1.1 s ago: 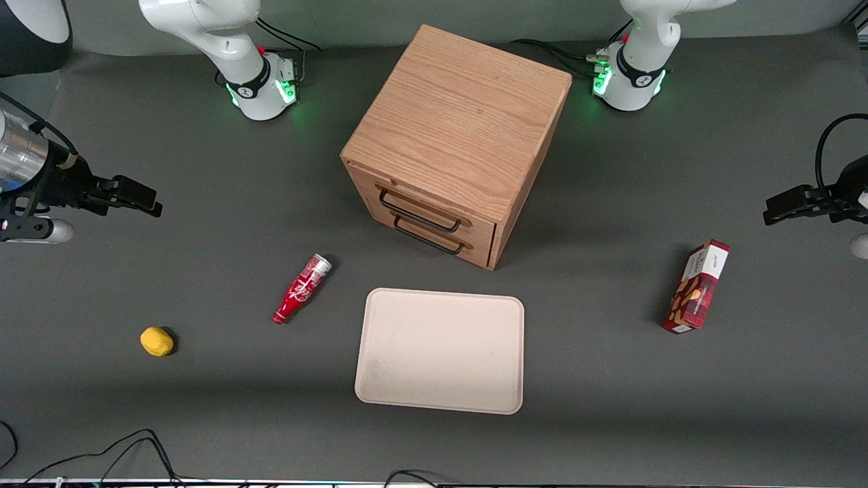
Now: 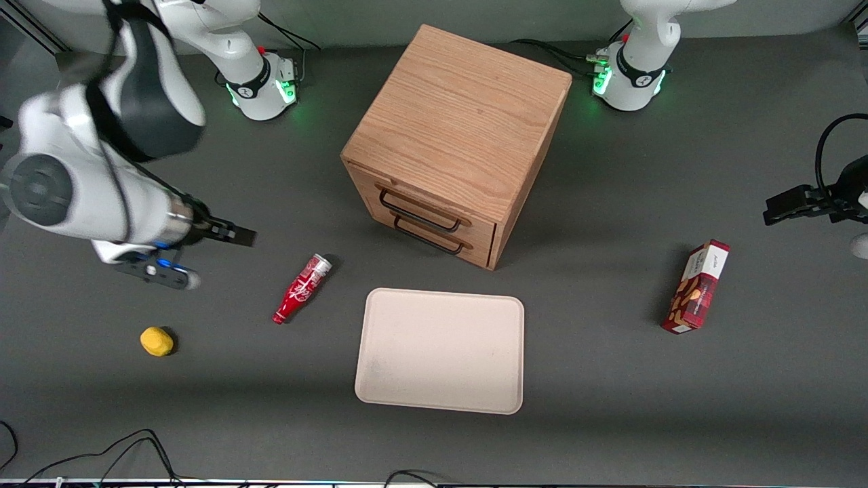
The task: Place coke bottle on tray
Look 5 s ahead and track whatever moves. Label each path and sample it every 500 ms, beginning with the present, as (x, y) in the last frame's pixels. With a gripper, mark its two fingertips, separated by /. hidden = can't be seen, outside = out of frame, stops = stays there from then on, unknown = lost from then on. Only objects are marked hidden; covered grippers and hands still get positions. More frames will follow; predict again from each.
red coke bottle: (302, 287) (302, 287) (302, 287) (302, 287) (304, 288) (305, 290) (299, 288) (263, 272) (266, 283) (302, 314) (338, 346)
gripper: (205, 224)/(248, 237) (264, 257)/(297, 276) (278, 264)/(306, 284) (292, 273)/(319, 294) (295, 277)/(321, 296) (302, 282)/(317, 293) (300, 282)/(315, 294) (265, 264)/(283, 277) (216, 242)/(237, 257) (253, 294)/(276, 308) (330, 340)/(353, 346)

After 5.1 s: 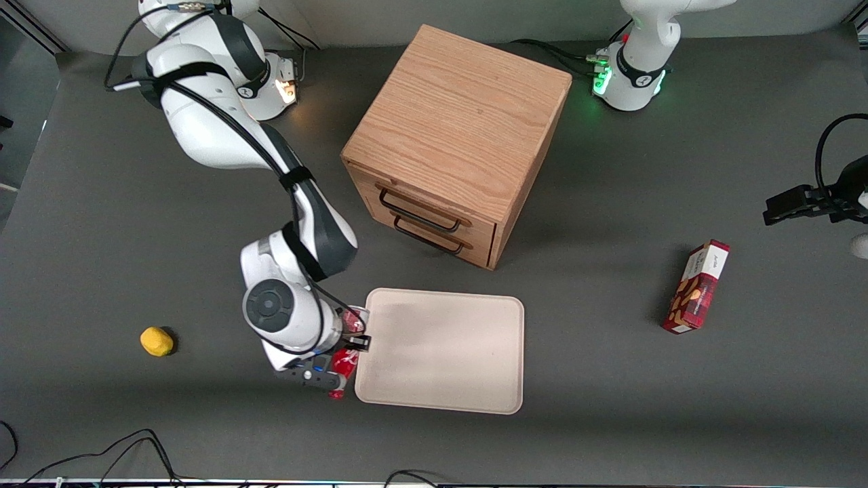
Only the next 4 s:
red coke bottle: (346, 352) (357, 349) (368, 345) (378, 342) stops
gripper: (341, 342)/(363, 347) (362, 339)/(383, 342) (365, 337)/(385, 339) (362, 336)/(391, 339) (358, 336)/(394, 340) (357, 337)/(394, 340) (331, 328)/(370, 333) (250, 298)/(293, 306) (166, 245)/(212, 250)

